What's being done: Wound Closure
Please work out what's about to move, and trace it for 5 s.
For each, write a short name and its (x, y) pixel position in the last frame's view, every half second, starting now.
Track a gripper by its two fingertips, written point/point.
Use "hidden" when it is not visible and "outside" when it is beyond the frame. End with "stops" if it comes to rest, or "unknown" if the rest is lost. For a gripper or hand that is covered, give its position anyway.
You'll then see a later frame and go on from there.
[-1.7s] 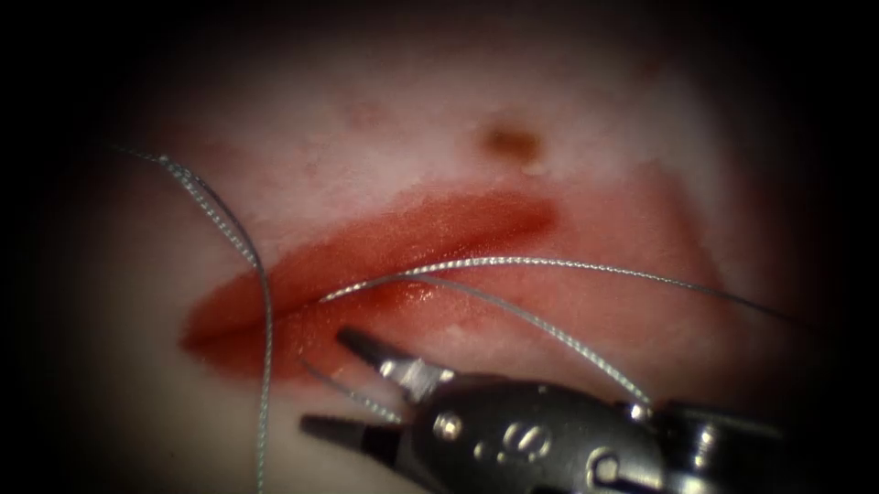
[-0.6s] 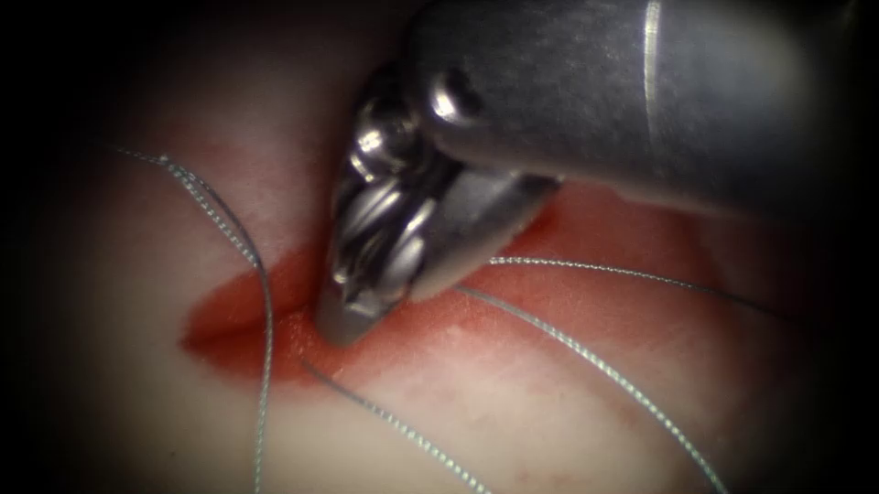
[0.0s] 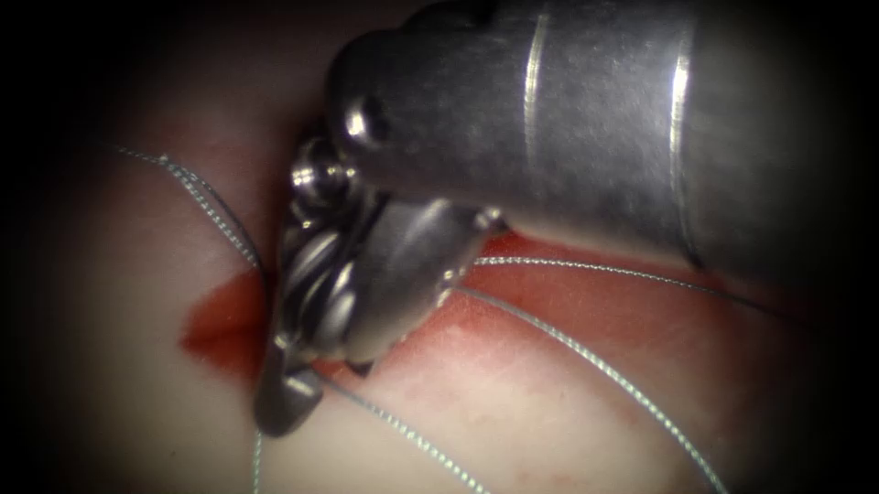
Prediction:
green braided suture thread: (419, 316) (422, 316) (435, 316) (442, 314) (446, 313) (446, 315) (443, 316) (444, 318) (446, 321) (451, 319) (455, 317)
right gripper: (272, 429)/(363, 370) (336, 422)/(367, 395) (550, 463)/(556, 454) outside outside (687, 492)/(716, 434) (493, 447)/(559, 360) (354, 421)/(425, 335) (336, 428)/(376, 373) (411, 445)/(441, 403) (486, 461)/(505, 434)

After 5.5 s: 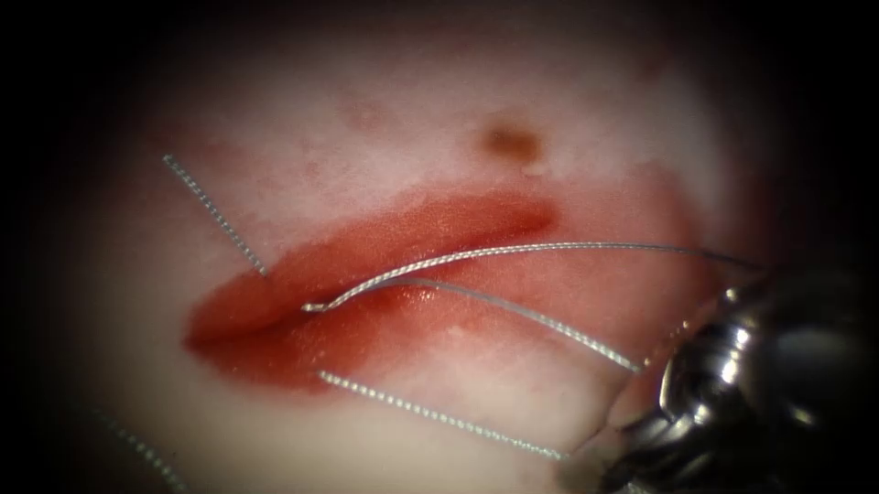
green braided suture thread: (460, 316) (464, 302) (461, 297) (460, 296) (463, 302) (464, 305) (466, 305) (450, 310) (431, 313) (424, 313) (422, 314)
right gripper: (560, 478)/(570, 464) outside outside (505, 492)/(559, 434) (390, 429)/(445, 401) (330, 387)/(371, 369) (460, 427)/(474, 408) outside outside outside outside

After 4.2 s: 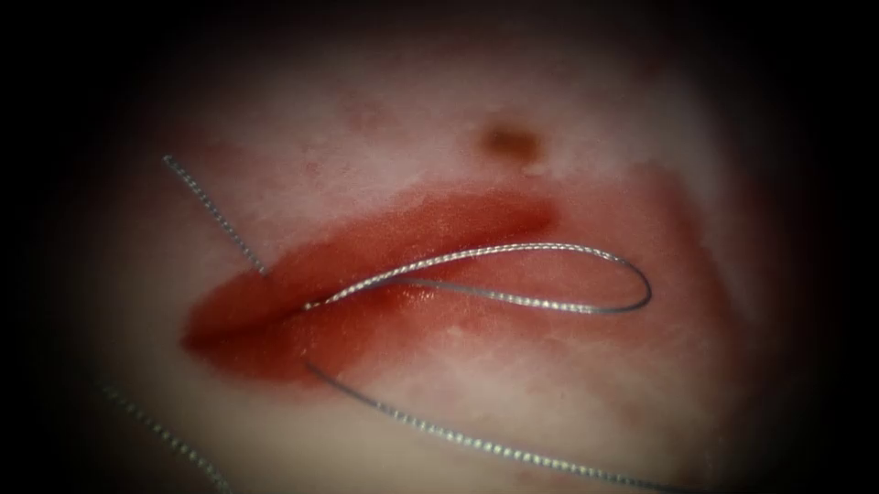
green braided suture thread: (426, 313) (424, 314) (421, 315) (419, 316) (391, 324) (364, 334) (354, 347) (345, 367) (341, 375) (341, 376) (311, 369)
right gripper: outside outside outside (341, 408)/(349, 394) (544, 461)/(551, 451) outside outside outside outside outside outside

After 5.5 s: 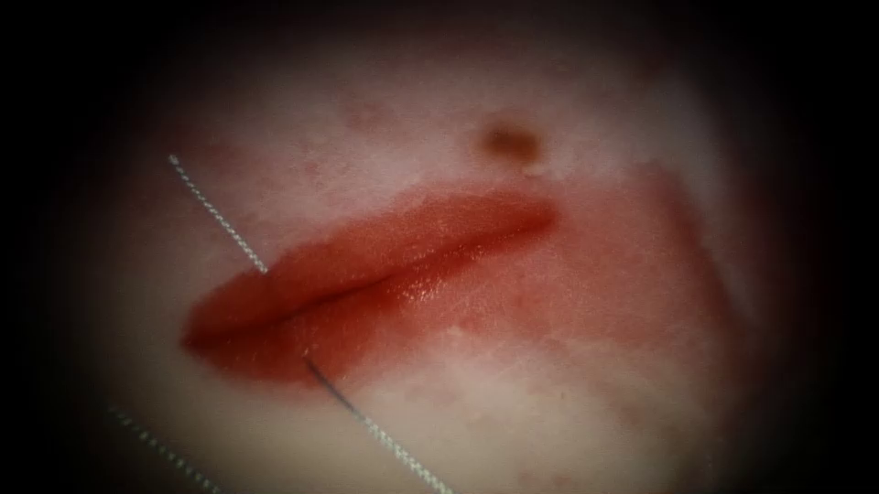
left gripper: outside outside outside outside outside outside outside outside (194, 194)/(234, 488) (342, 279)/(412, 492) outside
right gripper: outside outside outside (421, 374)/(525, 290) (468, 432)/(542, 348) (477, 442)/(541, 367) (487, 452)/(540, 386) (491, 463)/(541, 398) (488, 470)/(547, 398) (492, 470)/(553, 395) (536, 451)/(599, 375)

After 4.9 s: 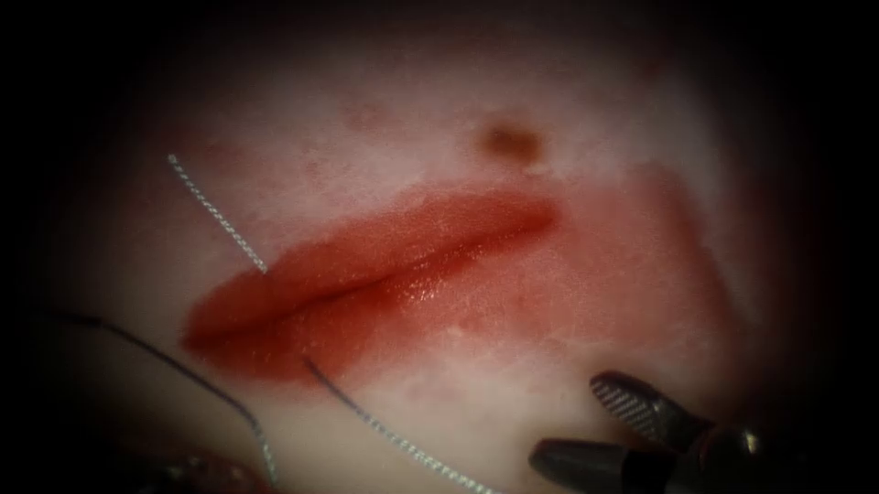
green braided suture thread: (269, 360) (269, 360) (269, 360) (268, 361) (266, 362) (272, 365) (295, 362) (336, 340) (371, 295) (373, 269) (364, 263)
left gripper: outside outside outside outside (222, 439)/(316, 487) (210, 450)/(275, 492) (231, 464)/(233, 475) (290, 471)/(291, 480) (425, 427)/(434, 489) (567, 370)/(660, 464) (570, 307)/(711, 380)
right gripper: (532, 456)/(595, 379) (552, 434)/(618, 359) (573, 413)/(642, 339) (536, 446)/(588, 388) (485, 492)/(514, 454) (423, 479)/(427, 468) (446, 439)/(452, 427) (446, 327)/(452, 313) (358, 230)/(363, 220) (288, 189)/(292, 181) (261, 189)/(265, 180)

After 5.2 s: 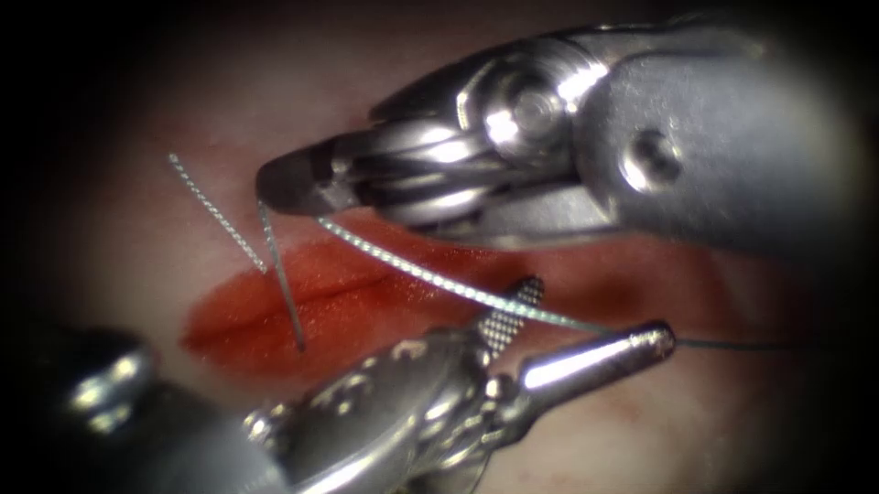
green braided suture thread: (363, 263) (349, 274) (279, 301) (218, 287) (242, 298) (266, 308) (292, 322) (287, 330) (246, 325) (224, 321) (220, 318)
curved suture needle: hidden hidden hidden (121, 140) (122, 148) (123, 157) stops
left gripper: (533, 283)/(670, 338) (640, 338)/(644, 346) outside (142, 380)/(143, 394) (157, 334)/(159, 346) (173, 287)/(175, 299) (190, 259)/(193, 270) (183, 314)/(185, 324) (184, 422)/(187, 431) (197, 470)/(200, 479) (203, 458)/(205, 469)
right gripper: (258, 189)/(262, 180) (250, 196)/(272, 177) (255, 219)/(333, 172) (337, 232)/(352, 221) (310, 274)/(322, 260) (284, 315)/(292, 300) (252, 359)/(257, 342) (193, 364)/(196, 348) (135, 330)/(137, 315) (100, 300)/(102, 286) (82, 281)/(86, 269)

